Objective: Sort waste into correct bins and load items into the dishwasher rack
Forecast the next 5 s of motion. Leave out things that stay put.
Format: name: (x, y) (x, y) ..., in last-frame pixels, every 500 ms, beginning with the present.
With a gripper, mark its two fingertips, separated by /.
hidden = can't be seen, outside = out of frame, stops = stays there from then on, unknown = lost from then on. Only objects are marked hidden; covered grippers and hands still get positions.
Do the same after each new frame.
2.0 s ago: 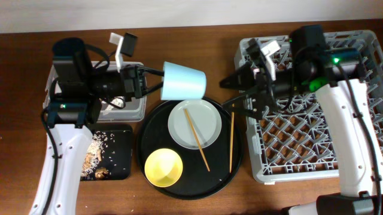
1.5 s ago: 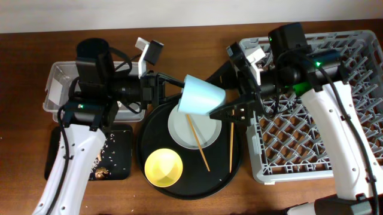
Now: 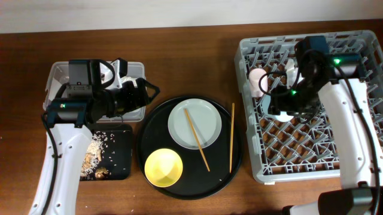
light blue cup: (277, 107) (269, 111) (265, 112) (264, 113) (264, 113) (264, 113) hidden hidden (264, 113) (264, 113) hidden
wooden chopstick: (197, 140) (197, 140) (197, 140) (197, 140) (197, 140) (201, 136) (220, 117) (253, 98) (289, 95) (287, 100) hidden
robot's left gripper: (139, 99)/(158, 90) (138, 100)/(159, 91) (138, 100)/(159, 91) (120, 106)/(146, 96) (113, 109)/(141, 97) stops
robot's right gripper: (270, 112)/(290, 113) (264, 114)/(283, 116) (259, 114)/(285, 117) (217, 124)/(235, 123) (187, 135)/(201, 130) (192, 141)/(202, 137) (197, 138)/(197, 138) (257, 96)/(257, 96) (291, 95)/(291, 95) (276, 101)/(291, 100) (240, 124)/(256, 123)

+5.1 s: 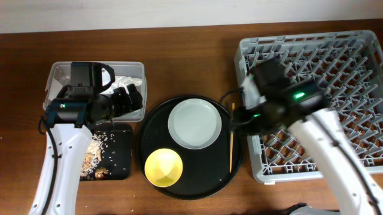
wooden chopstick: (232, 138) (232, 138) (232, 138) (231, 138) (232, 135) (240, 122) (263, 116) (286, 110) (291, 109) stops
robot's left gripper: (113, 108)/(141, 97) (113, 109)/(141, 97) (113, 109)/(141, 97) (113, 109)/(141, 97) (113, 109)/(141, 97) (113, 109)/(141, 97) (113, 108)/(141, 97) (113, 109)/(141, 97) (113, 109)/(141, 97) (55, 123)/(89, 111) (55, 123)/(90, 112)
robot's right gripper: (230, 129)/(246, 128) (214, 137)/(238, 141) (227, 133)/(237, 135) (230, 136)/(236, 137) (232, 136)/(232, 136) (246, 109)/(246, 109) (298, 91)/(299, 91) (282, 93)/(296, 90) (229, 106)/(240, 106) (163, 161)/(174, 149) (143, 188)/(150, 174)

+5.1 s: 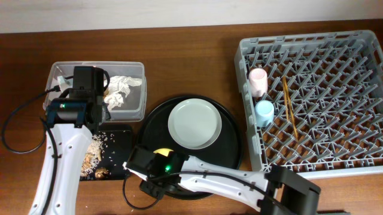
yellow bowl: (163, 167) (192, 132) (221, 97) (253, 73) (289, 64) (301, 82) (301, 86) stops
robot's right gripper: (147, 188)/(153, 176) (154, 184)/(155, 182) (159, 151)/(159, 151) (269, 61)/(269, 61) (293, 63)/(293, 63) (328, 68)/(326, 70) (328, 61)/(327, 68) (224, 99)/(241, 95) (176, 145)/(190, 132) (179, 151)/(185, 145) (183, 148)/(183, 148)

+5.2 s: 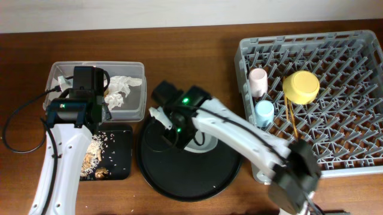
pale grey plate: (194, 128) (259, 102) (291, 101) (294, 109) (296, 121) (298, 128) (298, 128) hidden (298, 128) stops
robot's right gripper: (176, 142)/(176, 142) (259, 108)/(259, 108) (294, 101)/(294, 101) (289, 103)/(290, 103) (296, 87)/(312, 95) (250, 78)/(281, 75) (189, 103)/(219, 89) (196, 89)/(230, 72) (297, 127)/(343, 114) (267, 124)/(298, 120) (267, 129)/(297, 129)

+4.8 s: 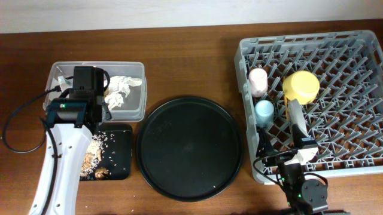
robot's left gripper: (58, 123)/(93, 112) (58, 123)/(93, 112) (58, 124)/(93, 112) (58, 123)/(93, 112) (32, 146)/(73, 123) (74, 121)/(107, 114) (97, 135)/(126, 130) (96, 139)/(127, 136) stops

